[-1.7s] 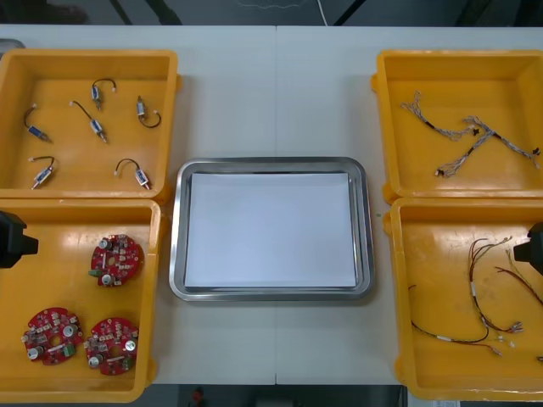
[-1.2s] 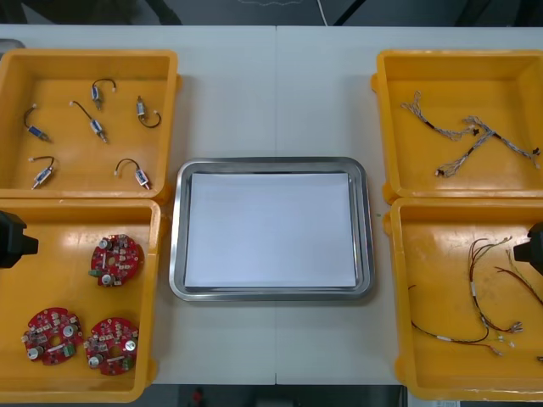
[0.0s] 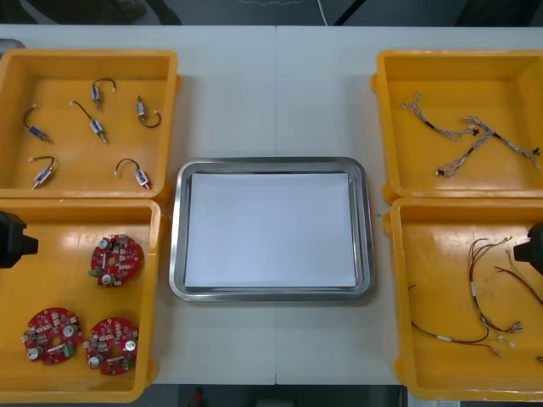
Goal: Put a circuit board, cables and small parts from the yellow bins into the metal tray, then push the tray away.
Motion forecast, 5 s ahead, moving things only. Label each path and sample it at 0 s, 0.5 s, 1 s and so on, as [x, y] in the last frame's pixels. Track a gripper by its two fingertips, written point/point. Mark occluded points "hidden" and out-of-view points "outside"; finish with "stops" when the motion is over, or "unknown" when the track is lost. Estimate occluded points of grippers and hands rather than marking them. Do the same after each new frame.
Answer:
robot's left gripper: [32, 248]/outside [32, 248]/outside [32, 248]/outside [32, 248]/outside [32, 248]/outside [35, 245]/[1, 249] [42, 254]/[10, 259] [54, 284]/[24, 289] [67, 305]/[37, 310] [77, 319]/[49, 324] [83, 325]/[55, 330]
robot's right gripper: [516, 255]/outside [516, 255]/outside [516, 255]/outside [516, 255]/outside [516, 255]/outside [515, 256]/outside [530, 268]/outside outside outside outside [541, 259]/[539, 287]

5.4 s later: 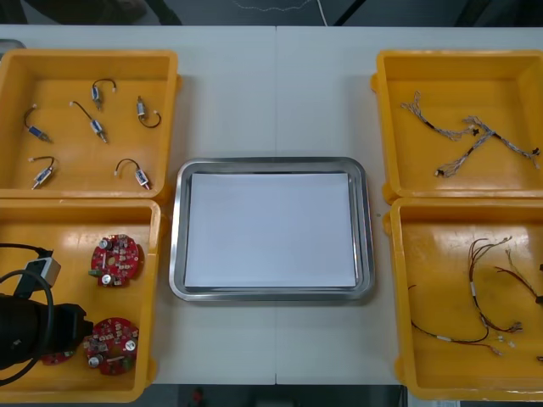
red round circuit board: [53, 336] [53, 335] [53, 332] [33, 329] [2, 313] [23, 278] [89, 256] [145, 244] [177, 242] [195, 247] [214, 253]
multicoloured wire harness: [534, 301] [534, 301] [534, 301] [534, 302] [538, 305] [541, 310] hidden hidden hidden hidden [540, 231]
robot's left gripper: [89, 329]/[61, 333] [90, 330]/[63, 335] [81, 331]/[72, 332] [58, 327]/[48, 329] [17, 315]/[5, 316] [46, 287]/[35, 286] [114, 276]/[105, 271] [163, 260]/[155, 254] [212, 255]/[205, 249] [233, 265]/[226, 260] [232, 271]/[225, 265]
robot's right gripper: [541, 273]/[537, 300] [532, 275]/[527, 302] [529, 281]/[525, 307] [526, 288]/[523, 305] [531, 293]/[531, 294] outside outside outside outside outside outside

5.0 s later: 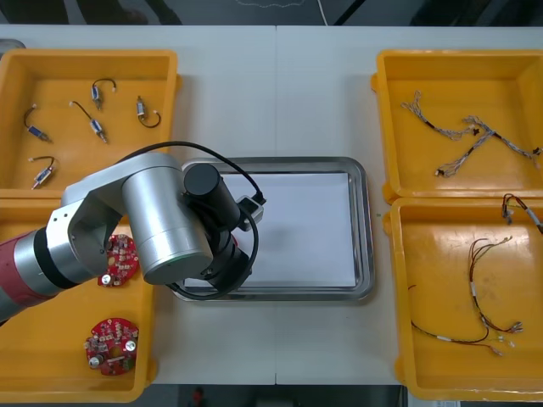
multicoloured wire harness: [540, 231] [526, 248] hidden hidden hidden [312, 259] [300, 248] stops
robot's left gripper: [232, 271]/[225, 265] [240, 274]/[219, 258] [219, 232]/[192, 221] [168, 191]/[138, 185] [95, 154]/[63, 157] [66, 131]/[34, 138] [43, 117]/[14, 127] [55, 126]/[29, 138] [51, 127]/[28, 141] [60, 131]/[39, 144] [56, 130]/[34, 143]
robot's right gripper: outside [530, 256]/[531, 256] [463, 246]/[464, 246] [378, 245]/[378, 245] [330, 249]/[330, 249] [314, 255]/[314, 254] [301, 252]/[301, 251] [303, 264]/[302, 255] [307, 277]/[304, 249] [313, 248]/[313, 215] [337, 189]/[348, 154]

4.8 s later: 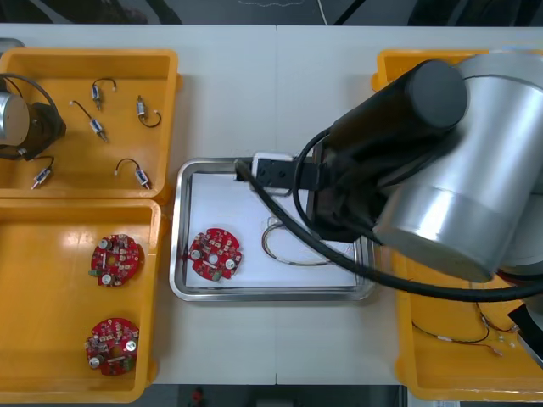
small blue motor with black lead: hidden hidden hidden [45, 127] [62, 124] [107, 138] hidden hidden hidden [210, 194] [210, 194]
robot's left gripper: [58, 132]/[36, 144] [54, 129]/[33, 142] [47, 133]/[40, 137] [52, 139]/[44, 142] [72, 133]/[63, 136] [113, 148]/[103, 149] [170, 176]/[160, 176] [206, 192]/[198, 192] [208, 199]/[200, 198] [217, 198]/[191, 197] [202, 186]/[174, 187]
robot's right gripper: [313, 211]/[318, 175] [378, 174]/[398, 146] [436, 147]/[466, 131] [481, 146]/[513, 136] [508, 149]/[535, 137] [523, 139]/outside [518, 127]/[538, 113] [511, 134]/[532, 122] [509, 137]/[531, 126] [496, 139]/[517, 128] [492, 152]/[513, 142]

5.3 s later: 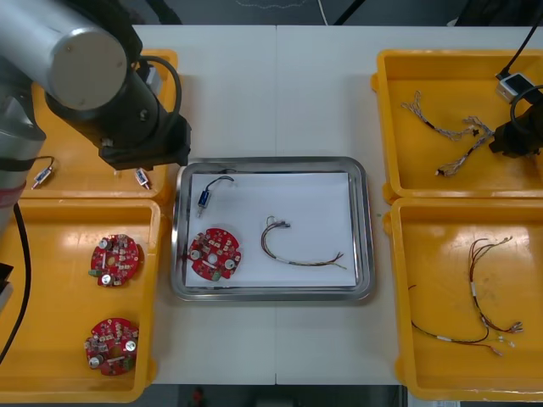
grey twisted wire harness: [502, 140] [502, 140] [501, 135] [516, 111] [525, 83] [525, 60] [427, 97] [337, 155] [300, 187] [299, 193] [304, 195]
small blue motor with black lead: [43, 172] [43, 172] [43, 172] [43, 172] [43, 172] [43, 172] [43, 172] [43, 172] [43, 172] [46, 162] [49, 149]
robot's left gripper: [184, 164]/[154, 168] [131, 147]/[100, 151] [88, 151]/[60, 148] [65, 151]/[42, 137] [59, 155]/[35, 144] [57, 167]/[34, 155] [58, 165]/[35, 154] [59, 174]/[36, 163] [58, 181]/[35, 170] [51, 178]/[43, 174] [57, 161]/[49, 158]
robot's right gripper: [490, 150]/[511, 140] [494, 148]/[501, 144] [497, 145]/[497, 145] [522, 119]/[523, 119] outside outside [442, 97]/[442, 97] [345, 156]/[345, 156] [302, 195]/[302, 194] [308, 196]/[308, 196] [309, 208]/[313, 182]

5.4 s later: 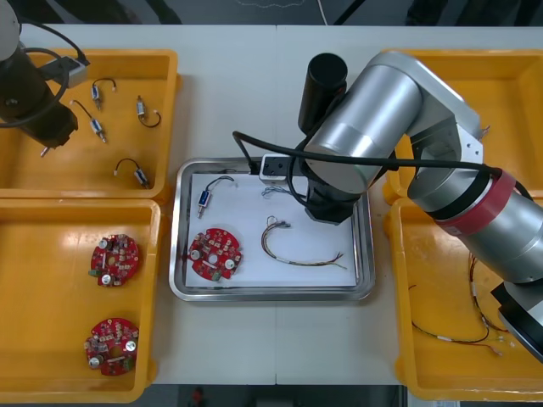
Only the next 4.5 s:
small blue motor with black lead: [52, 139] [67, 137] [129, 138] [192, 168] [219, 196] hidden hidden [221, 193] stops
robot's left gripper: [64, 142]/[56, 138] [78, 137]/[68, 134] [142, 136]/[133, 133] [202, 174]/[192, 171] [229, 195]/[221, 191] [234, 196]/[226, 193] [242, 201]/[218, 190] [237, 190]/[211, 180] [191, 161]/[162, 153] [101, 165]/[68, 162]
robot's right gripper: [320, 211]/[323, 184] [343, 167]/[360, 140] [395, 184]/[422, 168] [459, 195]/[491, 188] [501, 223]/[535, 221] [506, 234]/[539, 234] [510, 236]/[541, 236] [504, 237]/[536, 237] [457, 233]/[484, 221] [367, 248]/[385, 222]

